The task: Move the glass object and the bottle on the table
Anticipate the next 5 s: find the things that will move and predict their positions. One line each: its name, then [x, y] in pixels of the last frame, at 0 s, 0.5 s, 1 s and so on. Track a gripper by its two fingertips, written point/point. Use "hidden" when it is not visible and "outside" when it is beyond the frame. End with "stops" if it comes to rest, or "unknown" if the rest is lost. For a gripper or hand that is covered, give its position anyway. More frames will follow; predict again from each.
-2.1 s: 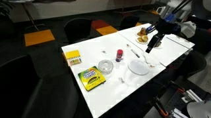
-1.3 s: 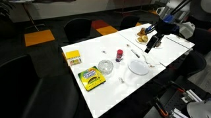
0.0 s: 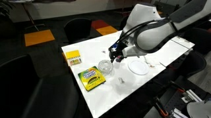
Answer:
clear glass bowl: [106, 67] [106, 67] [106, 67] [106, 67] [106, 67] [106, 67] [106, 67] [106, 66] [106, 65] [107, 62] [108, 58]
gripper: [119, 61]/[111, 61] [105, 67]/[104, 67] [101, 70]/[101, 70] [101, 70]/[101, 70] [103, 71]/[102, 71] [101, 73]/[101, 73] [102, 72]/[102, 72] [108, 69]/[108, 69] [108, 66]/[108, 66] [110, 64]/[110, 64] [113, 60]/[113, 60]

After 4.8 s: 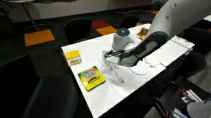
gripper: [113, 61]/[113, 61] [110, 62]/[110, 62] [108, 66]/[108, 66] [114, 63]/[109, 61] [130, 62]/[119, 57] [139, 59]/[128, 53] [135, 55]/[124, 50] [131, 55]/[122, 50] [131, 53]/[122, 47] [126, 54]/[118, 48] [122, 55]/[116, 50]

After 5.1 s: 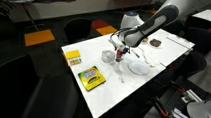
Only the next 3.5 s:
small bottle with red cap: [119, 56] [119, 54] [129, 49] [133, 49] [133, 49] [132, 50] stops
gripper: [121, 55]/[116, 50] [120, 53]/[116, 50] [131, 48]/[128, 45] [137, 48]/[134, 44] [133, 49]/[130, 45] [134, 50]/[132, 46] [134, 51]/[133, 46] [135, 51]/[131, 44]

